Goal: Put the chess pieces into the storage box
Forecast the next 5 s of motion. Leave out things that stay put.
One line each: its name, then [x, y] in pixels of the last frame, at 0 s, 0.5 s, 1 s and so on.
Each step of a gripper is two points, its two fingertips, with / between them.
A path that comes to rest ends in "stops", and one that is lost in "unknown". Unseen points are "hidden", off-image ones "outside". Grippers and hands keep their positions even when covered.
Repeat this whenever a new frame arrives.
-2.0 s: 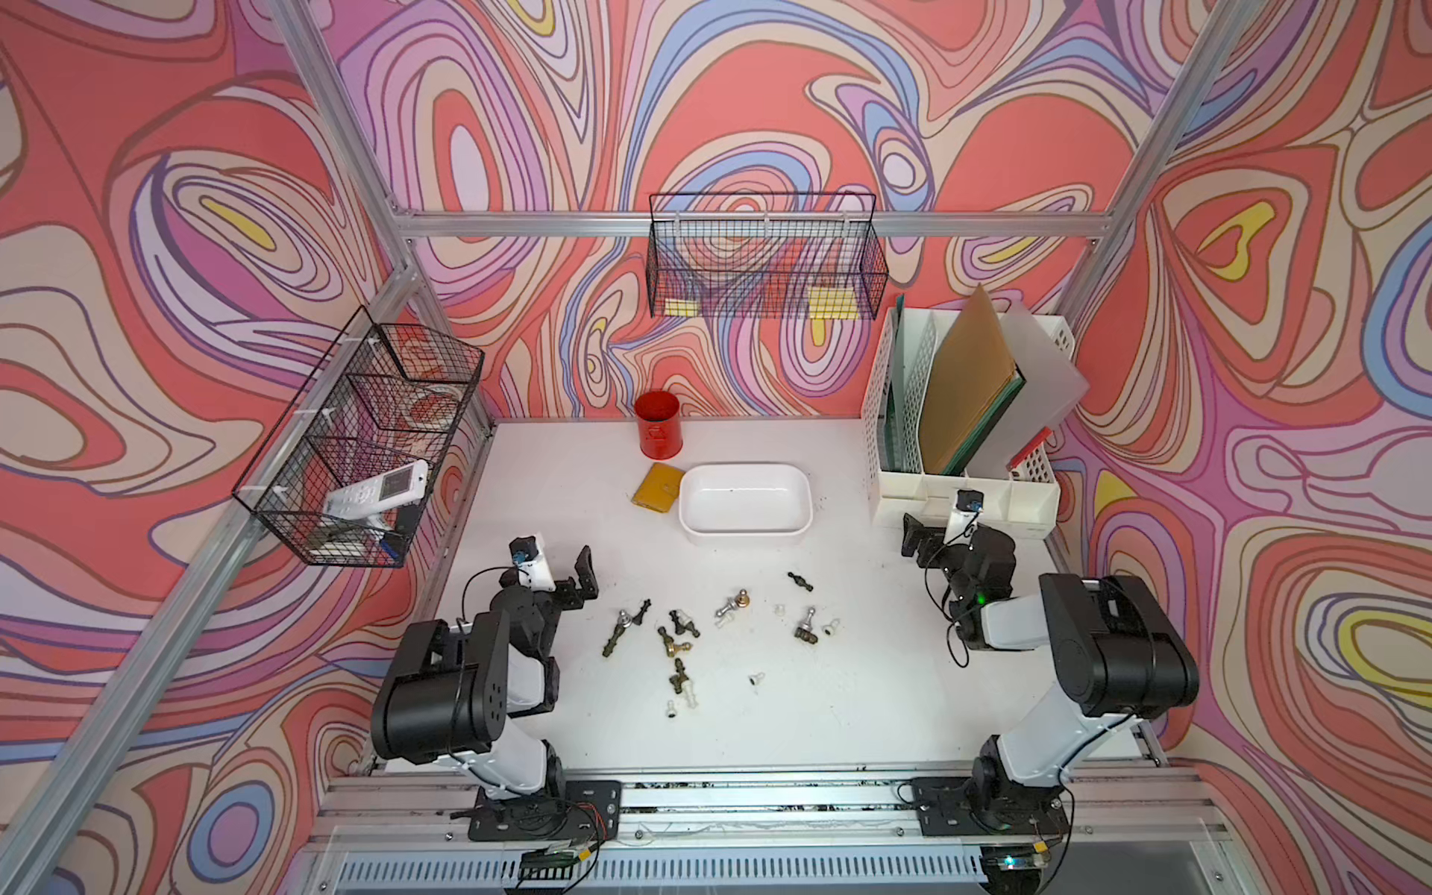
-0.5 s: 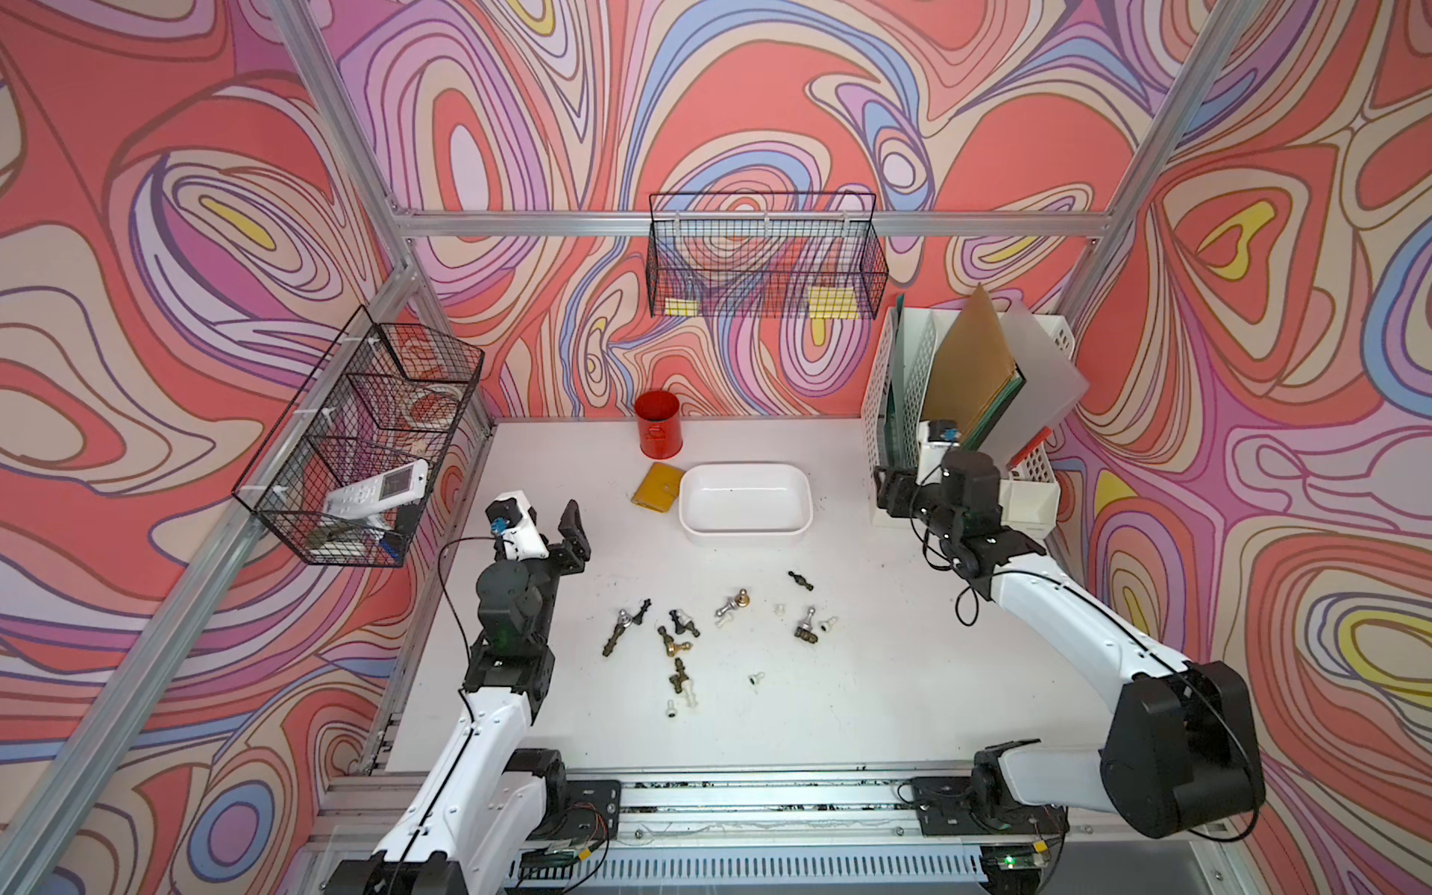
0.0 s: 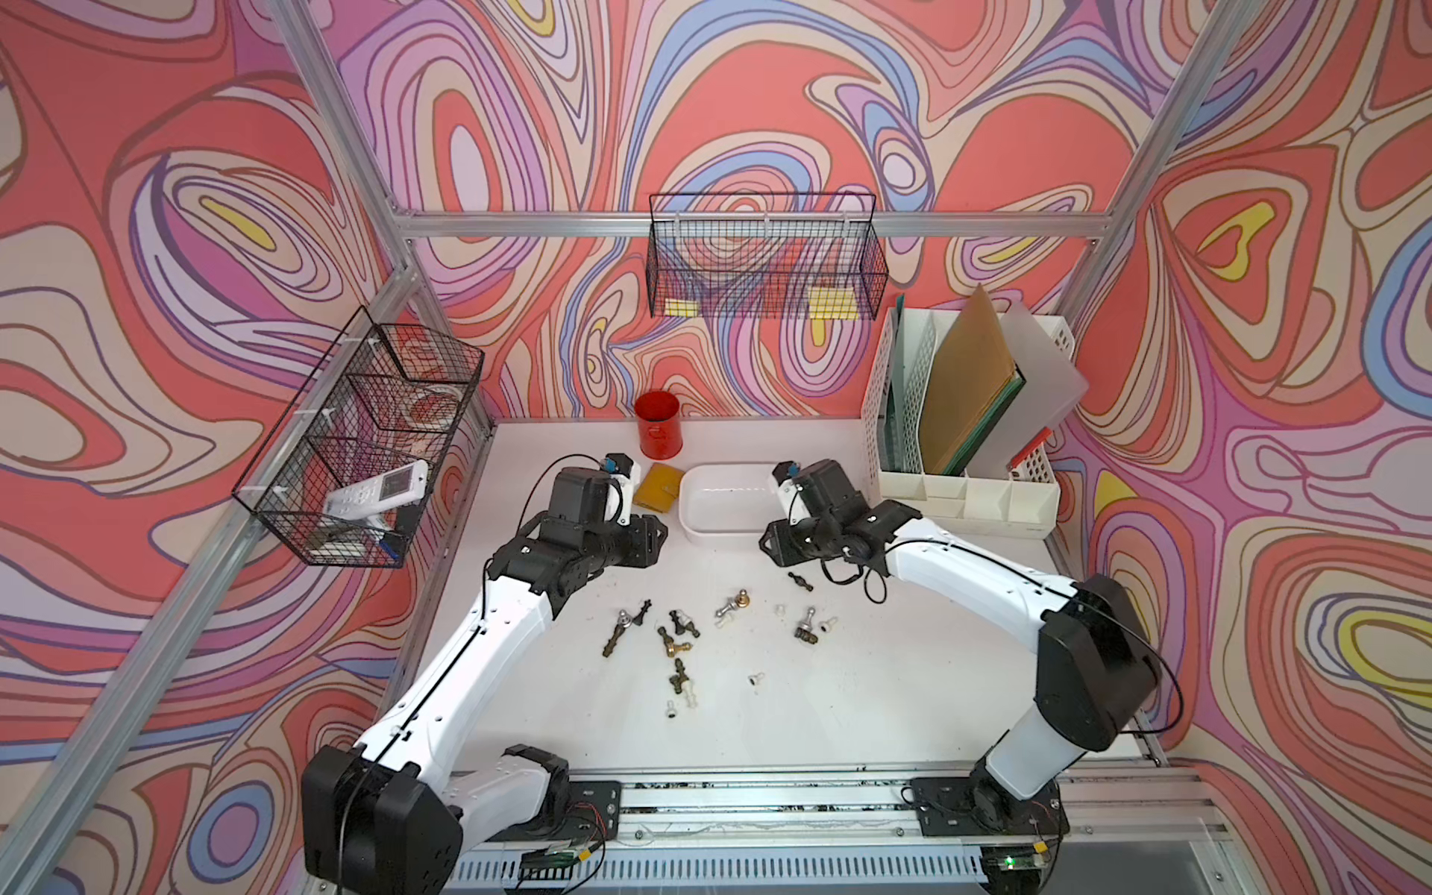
gold chess piece: [743, 597] [743, 597] [743, 597] hidden hidden hidden hidden hidden [785, 492] stops
robot's left gripper: [640, 530]/[666, 532] [639, 562]/[660, 567] [638, 566]/[659, 571] [638, 567]/[659, 572] [637, 568]/[658, 573] [641, 569]/[662, 574] [646, 570]/[667, 575] [652, 574]/[675, 580] [670, 591]/[692, 596] [698, 609]/[719, 608] [723, 611]/[747, 609]
robot's right gripper: [761, 545]/[776, 541] [734, 585]/[746, 581] [735, 594]/[746, 590] [740, 592]/[745, 591] [741, 577]/[745, 575] [741, 519]/[745, 517] [785, 481]/[789, 481] [779, 486]/[790, 483] [788, 464]/[800, 462] [779, 479]/[790, 477] [784, 477]/[797, 473]

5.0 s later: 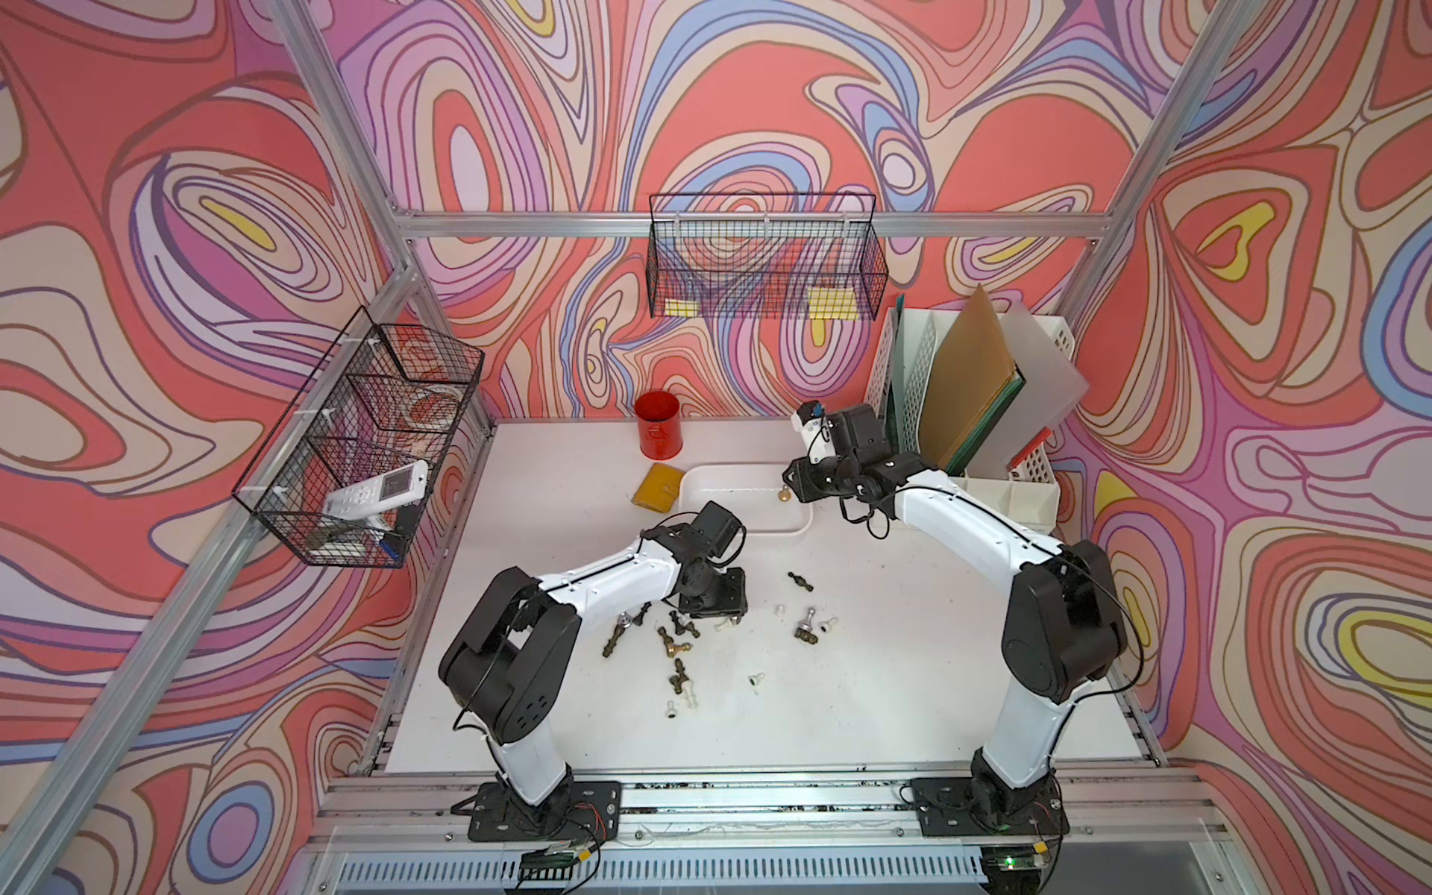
robot's left gripper: [723, 611]/[747, 609] [719, 617]/[740, 617] [725, 615]/[744, 617] [724, 609]/[747, 611] [726, 605]/[743, 609] [728, 611]/[746, 616] [729, 611]/[740, 614] [761, 605]/[772, 605] [749, 603]/[759, 600] [727, 611]/[737, 606] [724, 610]/[733, 603]
robot's right gripper: [784, 477]/[797, 473] [787, 477]/[800, 473] [787, 477]/[800, 473] [787, 477]/[800, 473] [787, 477]/[800, 473] [787, 478]/[800, 474] [787, 478]/[800, 474] [787, 478]/[800, 474] [774, 524]/[784, 521] [758, 591]/[767, 588] [738, 616]/[748, 612]

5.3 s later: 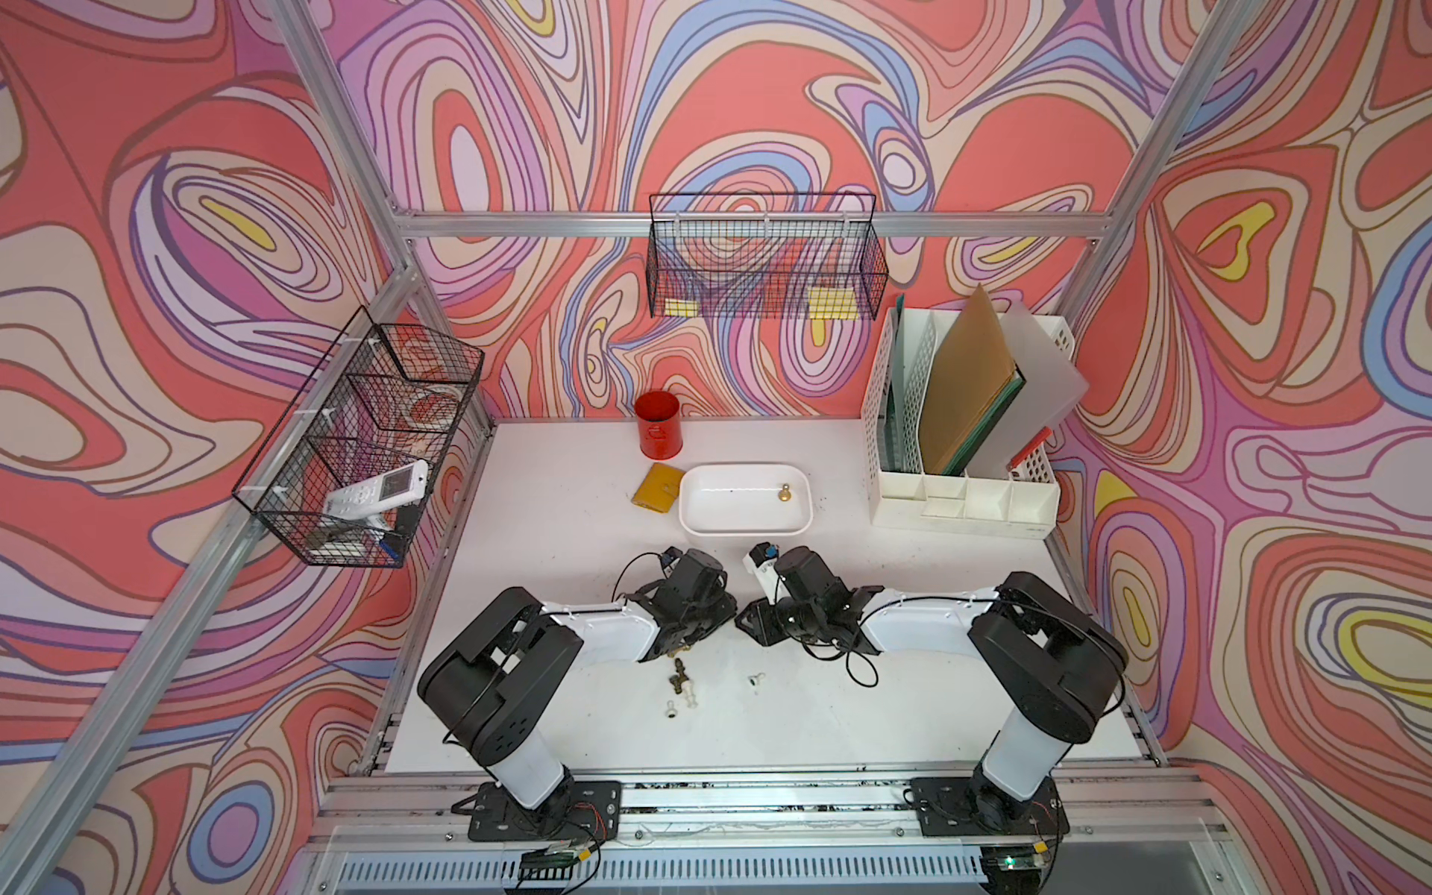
white chess piece: hidden hidden hidden [729, 624] [726, 634] [727, 649] [740, 664] [760, 675] [779, 685] stops
robot's left gripper: [724, 609]/[732, 602] [725, 608]/[733, 601] [711, 591]/[721, 585] [740, 491]/[752, 490] [768, 482]/[779, 483] [766, 478]/[779, 479] [760, 473]/[782, 475] [726, 473]/[750, 476] [692, 527]/[716, 533] [684, 539]/[706, 545] [683, 540]/[705, 547]
robot's right gripper: [736, 623]/[746, 619] [736, 625]/[742, 622] [736, 623]/[747, 619] [749, 570]/[765, 566] [808, 545]/[826, 541] [815, 545]/[833, 542] [810, 550]/[828, 546] [774, 614]/[789, 607] stops

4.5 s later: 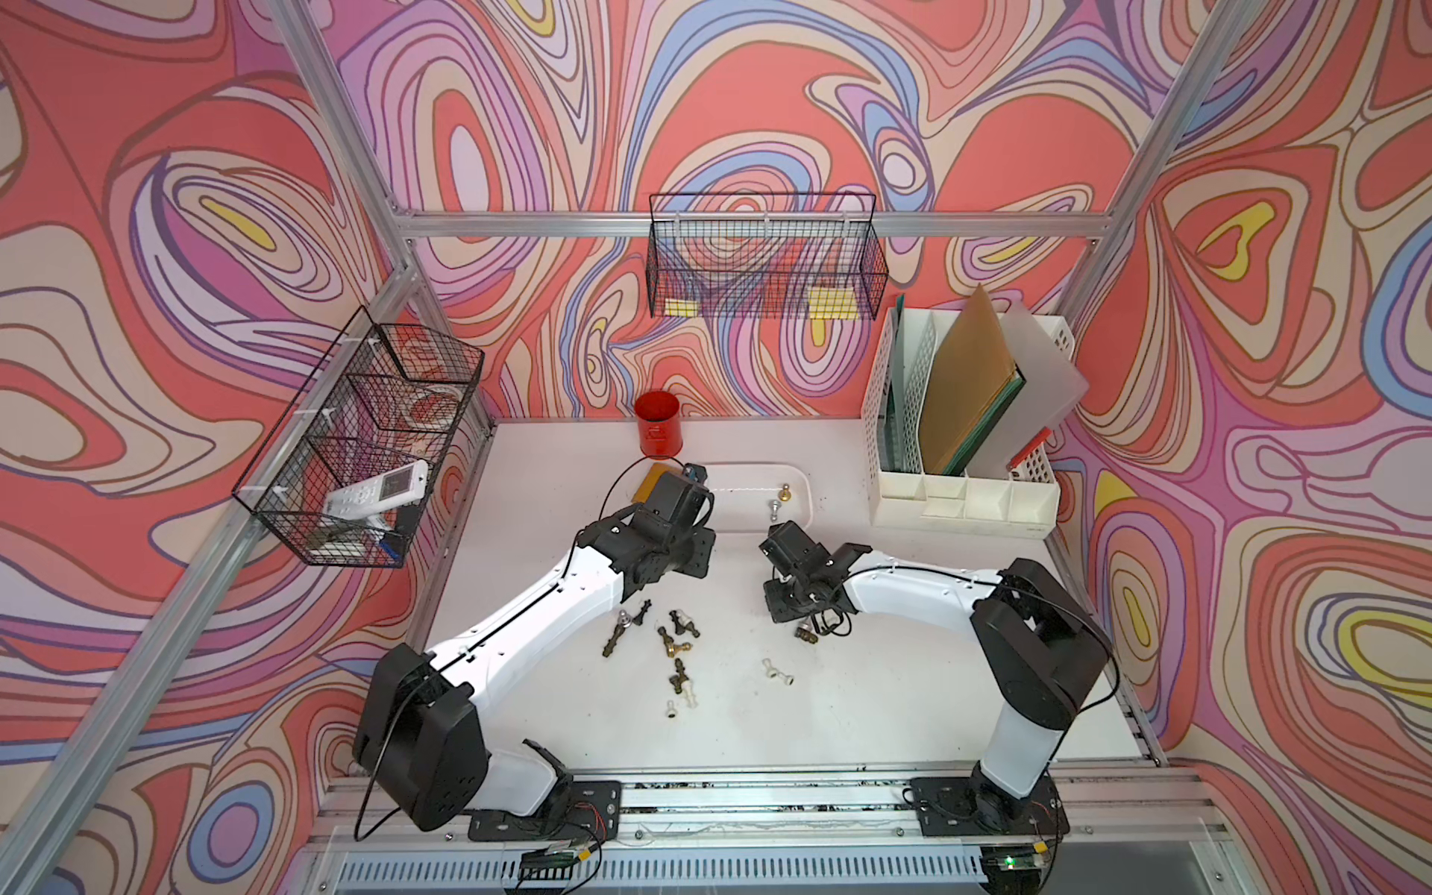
robot's left gripper: [684, 539]/[706, 545] [683, 540]/[705, 547] [681, 539]/[703, 545] [677, 556]/[698, 561] [679, 560]/[700, 565] [687, 564]/[708, 569] [734, 612]/[754, 617] [760, 666]/[782, 673] [761, 664]/[782, 672] [757, 665]/[775, 672] [749, 663]/[763, 670]
robot's right gripper: [777, 603]/[788, 600] [775, 607]/[783, 605] [775, 600]/[778, 600] [772, 492]/[774, 492] [765, 486]/[768, 486] [761, 481]/[769, 479] [794, 472]/[803, 470] [816, 510]/[826, 508] stops

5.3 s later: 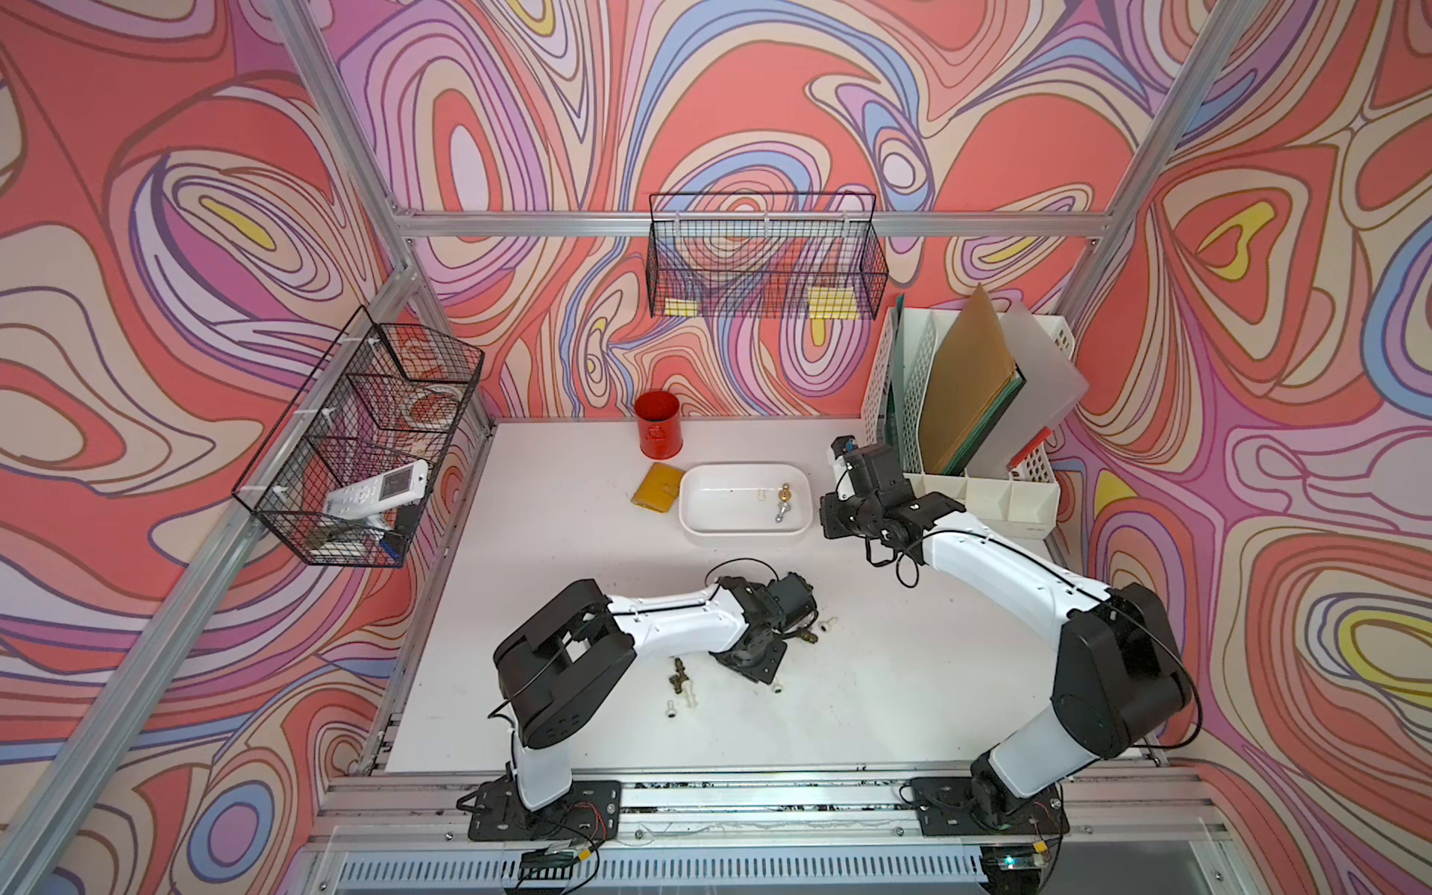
robot's left gripper: [745, 663]/[754, 668] [778, 577]/[787, 581] [777, 486]/[785, 488] [773, 478]/[786, 480] [771, 477]/[786, 480] [759, 456]/[776, 459] [741, 514]/[759, 517] [722, 552]/[740, 556] [717, 568]/[735, 572] [735, 614]/[752, 617] [766, 625]/[785, 629]
robot's right gripper: [823, 509]/[833, 507] [835, 496]/[845, 495] [846, 491]/[857, 490] [844, 494]/[854, 493] [842, 494]/[853, 493] [822, 533]/[836, 531] [814, 573]/[830, 572] [814, 586]/[830, 585] [801, 603]/[818, 602] [798, 612]/[809, 613] [795, 614]/[800, 615]

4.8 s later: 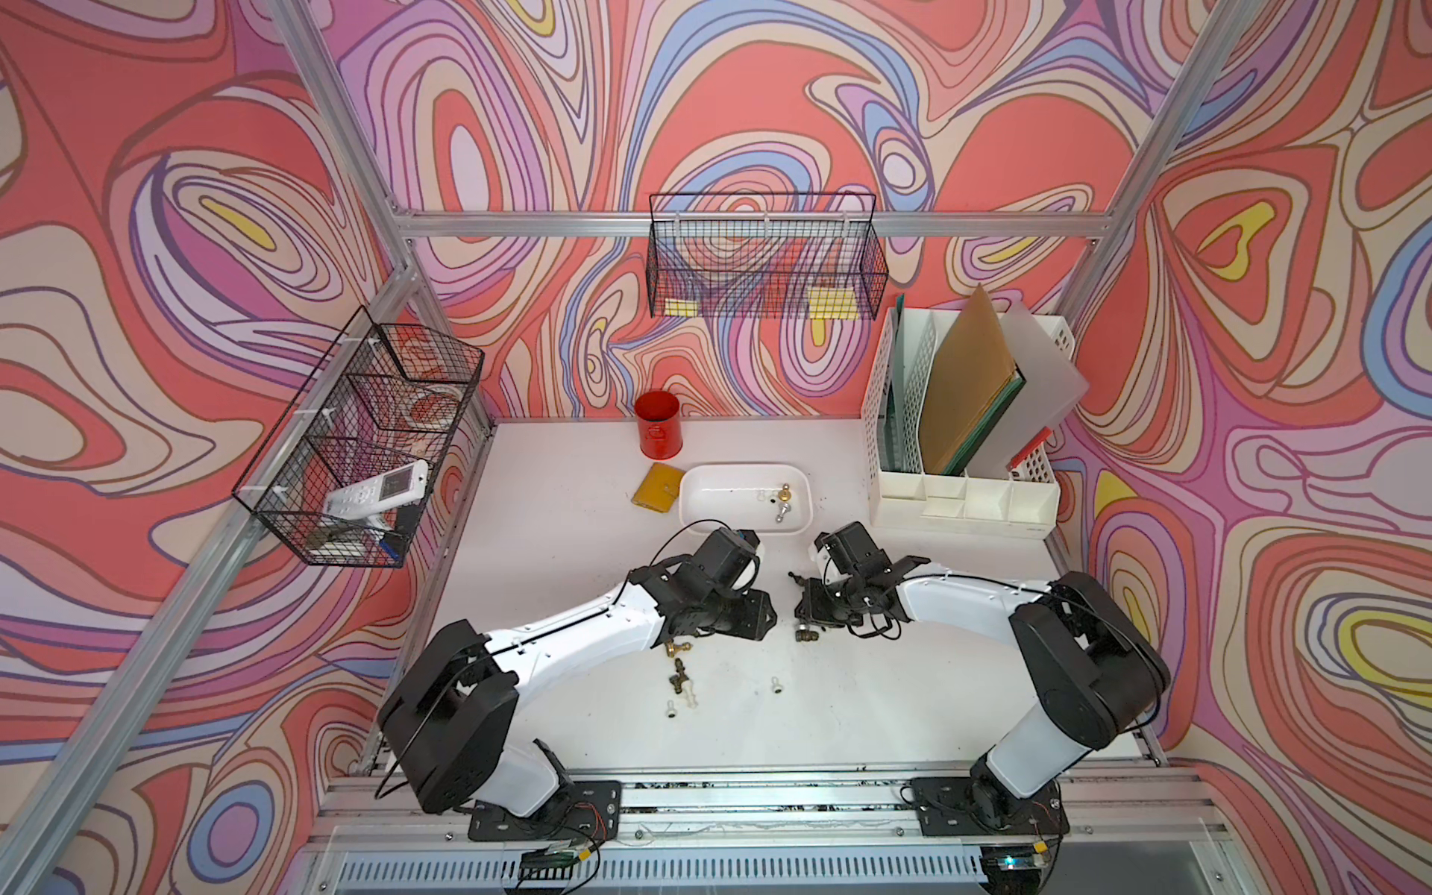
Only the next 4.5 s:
silver chess piece: [808, 615] hidden hidden hidden hidden hidden hidden hidden hidden [754, 494]
robot's left gripper: [756, 618]/[775, 621] [773, 633]/[792, 636] [773, 641]/[791, 644] [769, 636]/[786, 639] [767, 624]/[785, 627] [721, 578]/[739, 581] [694, 574]/[713, 576] [691, 578]/[710, 579] [716, 602]/[737, 604] [773, 618]/[797, 622]
robot's right gripper: [797, 614]/[802, 615] [791, 616]/[795, 617] [784, 615]/[787, 617] [783, 607]/[786, 608] [786, 548]/[790, 549] [758, 488]/[762, 487] [739, 479]/[746, 477] [739, 483]/[747, 481] [769, 457]/[780, 456] [843, 486]/[857, 486]

